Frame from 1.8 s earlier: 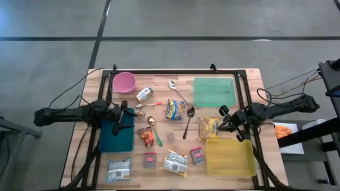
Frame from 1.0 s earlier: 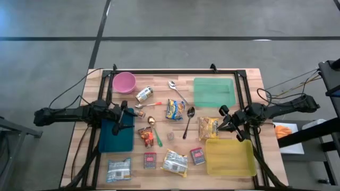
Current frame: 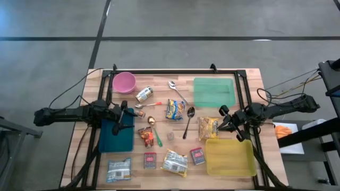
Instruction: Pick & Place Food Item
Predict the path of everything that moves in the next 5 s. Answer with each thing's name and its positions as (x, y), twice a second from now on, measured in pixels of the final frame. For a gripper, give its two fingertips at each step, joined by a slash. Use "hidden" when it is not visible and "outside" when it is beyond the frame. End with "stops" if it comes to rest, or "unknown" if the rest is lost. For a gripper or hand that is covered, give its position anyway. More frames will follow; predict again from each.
robot's left gripper: (137, 117)/(134, 127) (137, 117)/(134, 127) (138, 116)/(135, 126) (137, 107)/(136, 107) (134, 100)/(132, 101) (134, 100)/(135, 105) stops
robot's right gripper: (217, 130)/(217, 129) (217, 130)/(217, 129) (214, 121)/(214, 120) (222, 98)/(221, 98) (216, 98)/(216, 97) (204, 97)/(204, 96) (185, 101)/(185, 101) (187, 104)/(187, 103) (183, 109)/(183, 108) (183, 110)/(183, 109) (184, 114)/(184, 113)

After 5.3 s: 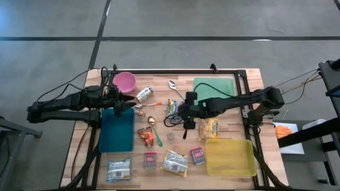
blue snack bag: (175, 109) (175, 109) (175, 109) (175, 109) (177, 104) (193, 88) (206, 80) hidden hidden (212, 95) (212, 95)
robot's right gripper: (181, 114)/(182, 106) (179, 123)/(176, 116) (180, 118)/(178, 115) (179, 115)/(179, 115) (180, 105)/(180, 105) (195, 81)/(195, 81) (210, 82)/(210, 82) (213, 90)/(213, 90) (212, 94)/(212, 94) (210, 97)/(214, 91) (209, 97)/(214, 91)

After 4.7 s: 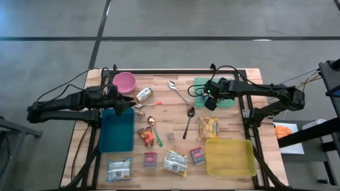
silver drink can: (144, 94) (144, 94) (144, 94) (144, 94) (144, 94) (144, 94) (144, 94) (145, 94) (146, 94) (148, 94) (157, 84)
robot's left gripper: (134, 99)/(136, 103) (139, 99)/(143, 104) (141, 90)/(148, 94) (140, 91)/(149, 98) (142, 88)/(151, 96) (142, 87)/(150, 95) (145, 87)/(152, 96) (144, 93)/(151, 101) (146, 94)/(151, 100) (149, 94)/(155, 98) (161, 78)/(166, 78)
robot's right gripper: (210, 98)/(214, 91) (209, 97)/(215, 90) (210, 95)/(215, 89) (210, 95)/(215, 89) (209, 95)/(215, 89) (209, 95)/(215, 89) (209, 95)/(214, 89) (208, 95)/(214, 88) (208, 94)/(213, 88) (208, 94)/(213, 88) (197, 86)/(203, 81)

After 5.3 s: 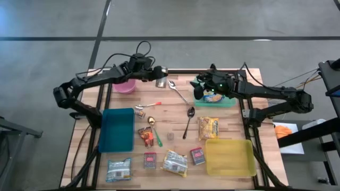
silver drink can: (161, 77) (165, 70) (166, 64) (168, 59) (168, 56) (169, 57) stops
robot's left gripper: (162, 76)/(167, 75) (166, 69)/(169, 65) (172, 61)/(173, 60) (172, 54)/(171, 54) (172, 52)/(170, 52) (173, 54)/(171, 54) stops
robot's right gripper: (190, 82)/(195, 77) (186, 85)/(192, 79) (185, 78)/(190, 75) (186, 72)/(189, 70) (181, 72)/(182, 71) (173, 70)/(174, 70) (176, 69)/(177, 69) (176, 70)/(177, 69) (175, 72)/(176, 70) (174, 74)/(176, 69) (174, 71)/(176, 68)

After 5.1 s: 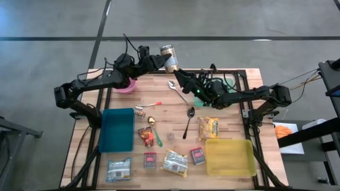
silver drink can: (169, 59) (170, 60) (171, 61) (171, 61) (171, 61) (174, 66) (187, 84) (207, 111) (215, 132) (217, 141) (218, 146)
robot's left gripper: (173, 55)/(171, 55) (174, 56)/(172, 57) (174, 57)/(172, 58) (175, 57)/(172, 58) (175, 57)/(172, 58) (172, 60)/(168, 59) (159, 65)/(157, 65) (152, 71)/(151, 72) (152, 72)/(152, 73) (148, 79)/(147, 81) (143, 78)/(142, 81)
robot's right gripper: (174, 70)/(176, 68) (171, 70)/(173, 67) (167, 71)/(171, 69) (167, 70)/(171, 67) (167, 70)/(171, 68) (171, 74)/(174, 71) (189, 94)/(193, 89) (208, 119)/(215, 116) (215, 137)/(224, 133) (218, 149)/(227, 145) (217, 150)/(225, 146)

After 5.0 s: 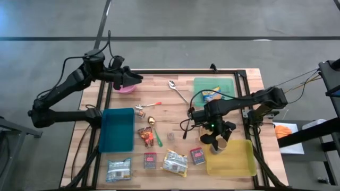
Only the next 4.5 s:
robot's right gripper: (217, 150)/(225, 146) (216, 149)/(224, 144) (215, 149)/(223, 145) (211, 150)/(221, 144) (210, 151)/(220, 145) (212, 148)/(222, 141) (213, 129)/(224, 124) (197, 119)/(208, 118) (185, 117)/(197, 115) (184, 122)/(196, 121)

